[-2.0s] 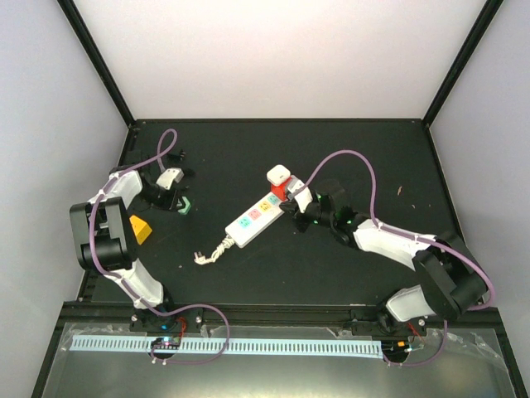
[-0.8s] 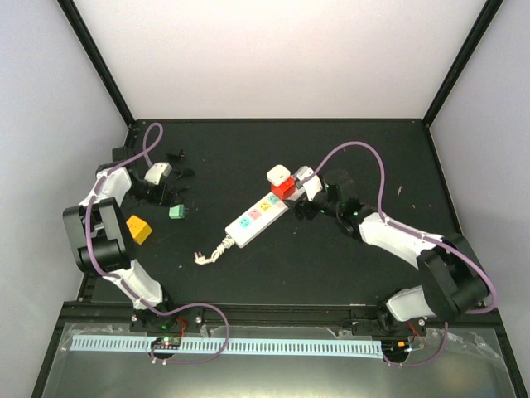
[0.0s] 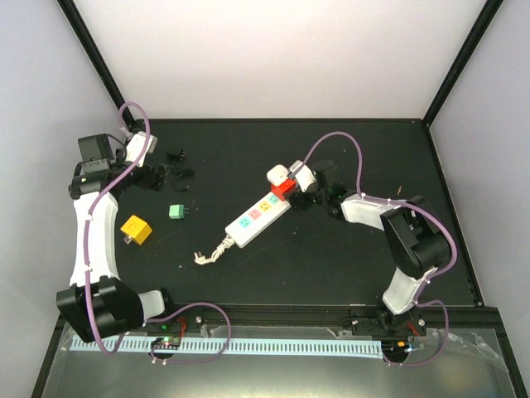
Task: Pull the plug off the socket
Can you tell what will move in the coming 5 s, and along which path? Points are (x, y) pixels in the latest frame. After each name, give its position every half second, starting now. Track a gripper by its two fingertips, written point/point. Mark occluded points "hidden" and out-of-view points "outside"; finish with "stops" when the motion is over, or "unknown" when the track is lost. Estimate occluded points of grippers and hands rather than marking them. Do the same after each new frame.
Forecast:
white square plug: (278, 175) (277, 175) (275, 178) (272, 181) (268, 186) (269, 185) (271, 183) (272, 183) (272, 183) (269, 181) (267, 176)
red cube adapter: (283, 187) (283, 187) (281, 189) (278, 192) (274, 196) stops
white power strip: (266, 211) (266, 211) (265, 213) (262, 217) (258, 221) stops
left gripper: (171, 183)/(175, 167) (177, 181)/(181, 166) (193, 182)/(198, 169) (222, 187)/(227, 176) (256, 196)/(261, 182) (266, 195)/(271, 181) (269, 192)/(274, 179) (273, 192)/(278, 180) (271, 191)/(276, 180) (269, 188)/(273, 178) (266, 182)/(269, 173)
right gripper: (286, 197)/(291, 190) (281, 196)/(288, 187) (278, 197)/(287, 186) (275, 201)/(284, 189) (272, 205)/(281, 192) (272, 205)/(281, 192) (271, 204)/(280, 192) (272, 205)/(281, 192) (271, 204)/(280, 192) stops

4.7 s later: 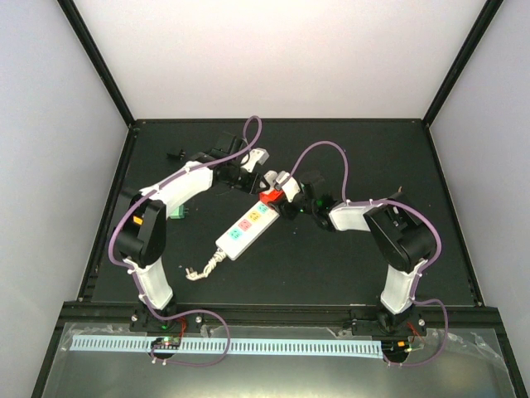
white square plug: (268, 181) (266, 173) (251, 162) (240, 161) (232, 160) (239, 159) (251, 161) (257, 170) (259, 176) stops
left gripper: (267, 187)/(272, 177) (265, 178)/(268, 170) (250, 169)/(252, 161) (239, 169)/(240, 161) (232, 170)/(231, 162) (239, 170)/(237, 162) (250, 171)/(247, 164) (256, 179)/(253, 171) (257, 185)/(254, 177) stops
right gripper: (268, 203)/(277, 191) (266, 203)/(277, 189) (266, 205)/(277, 190) (269, 199)/(279, 182) (276, 192)/(287, 166) (275, 199)/(276, 178) (269, 196)/(266, 182) (266, 196)/(264, 183) (269, 196)/(269, 183) stops

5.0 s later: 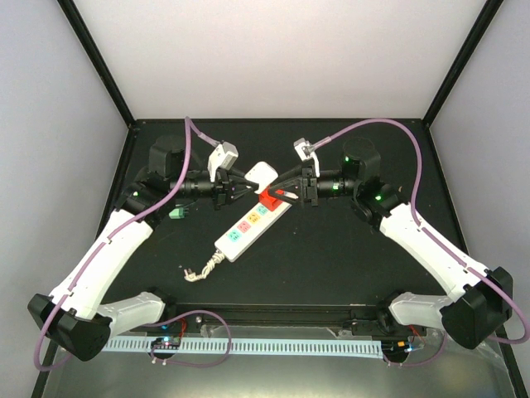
white square plug: (261, 177) (265, 183) (268, 187) (268, 191) (268, 192) (269, 195) (271, 191) (271, 190) (270, 192) (249, 183) (229, 183)
left gripper: (259, 186)/(256, 178) (264, 192)/(261, 184) (266, 197)/(264, 188) (265, 200)/(264, 191) (264, 201)/(263, 192) (263, 201)/(263, 193) (263, 197)/(263, 190) (263, 197)/(263, 189) (264, 200)/(263, 191) (243, 191)/(244, 183) (225, 188)/(227, 181)
right gripper: (268, 192)/(270, 182) (269, 190)/(271, 182) (270, 192)/(272, 183) (271, 195)/(272, 186) (271, 197)/(272, 188) (272, 199)/(274, 190) (272, 205)/(276, 188) (272, 204)/(277, 187) (270, 194)/(273, 175) (287, 176)/(297, 156) (299, 192)/(315, 168)

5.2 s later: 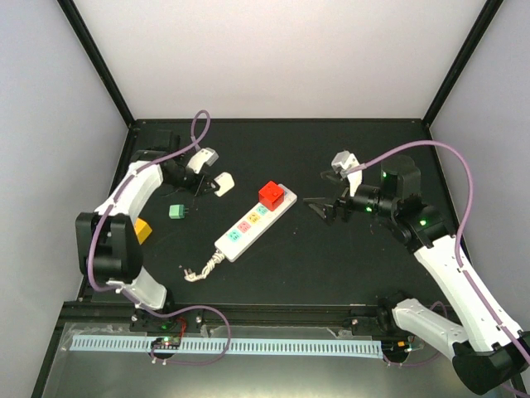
white square plug: (223, 184) (217, 184) (209, 186) (208, 190) (208, 191) (208, 191) (208, 191) (208, 191) hidden hidden (208, 191)
red cube adapter: (272, 196) (272, 196) (272, 196) (272, 196) (272, 196) (272, 196) (272, 196) (273, 197) (278, 205) (284, 218) (287, 226)
white power strip: (256, 222) (256, 222) (256, 222) (256, 222) (256, 222) (256, 222) (256, 222) (256, 223) (258, 227) (261, 237) (263, 244)
left gripper: (219, 187)/(221, 181) (214, 186)/(216, 180) (206, 188)/(208, 181) (205, 189)/(209, 182) (205, 183)/(214, 172) (242, 199)/(254, 188) (266, 208)/(276, 194) (270, 206)/(280, 195) (276, 212)/(284, 200) (281, 224)/(288, 212) (284, 233)/(290, 220)
right gripper: (303, 200)/(320, 174) (305, 208)/(321, 183) (305, 210)/(320, 184) (302, 207)/(318, 184) (304, 200)/(321, 181) (314, 189)/(332, 176) (320, 187)/(338, 176) (323, 184)/(341, 175) (321, 184)/(337, 179) (316, 194)/(327, 191) (304, 215)/(310, 211)

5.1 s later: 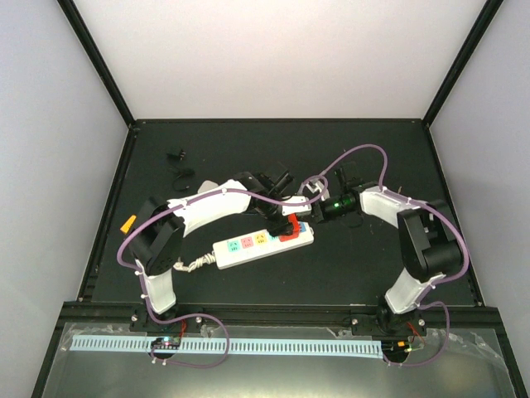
red cube adapter: (287, 228) (287, 229) (287, 228) (285, 226) (272, 216) (254, 201) (247, 196) (243, 192) (237, 189) (230, 184) (227, 182)
left gripper: (285, 235)/(291, 221) (284, 236)/(290, 222) (284, 235)/(289, 222) (282, 233)/(287, 219) (268, 223)/(274, 211) (250, 205)/(256, 195) (245, 197)/(251, 189) (241, 192)/(247, 185) (234, 189)/(240, 181) (224, 182)/(231, 173) (208, 174)/(216, 163)
right gripper: (301, 219)/(306, 215) (300, 223)/(304, 219) (299, 226)/(303, 221) (297, 225)/(302, 221) (298, 219)/(303, 214) (301, 208)/(305, 203) (301, 209)/(305, 204) (301, 209)/(305, 204) (300, 209)/(304, 204) (294, 207)/(299, 202) (282, 220)/(276, 212)

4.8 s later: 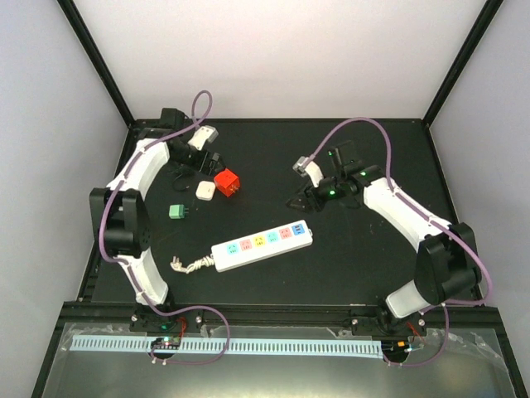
white power strip: (262, 246) (262, 246) (262, 246) (262, 246) (270, 242) (317, 224) (355, 207) (397, 207) (404, 212) stops
left gripper: (216, 175)/(224, 164) (199, 174)/(207, 162) (195, 180)/(202, 166) (195, 182)/(202, 169) (196, 182)/(203, 169) (197, 182)/(204, 169) (197, 179)/(204, 165) (196, 178)/(203, 164) (194, 175)/(201, 162) (180, 159)/(183, 146) (139, 155)/(144, 143)
right gripper: (287, 205)/(291, 199) (272, 239)/(257, 227) (249, 261)/(245, 236) (251, 263)/(246, 238) (261, 256)/(257, 232) (303, 237)/(304, 211) (337, 203)/(349, 185) (380, 192)/(400, 184) (386, 191)/(413, 185) (386, 157)/(395, 141) (363, 155)/(354, 137)

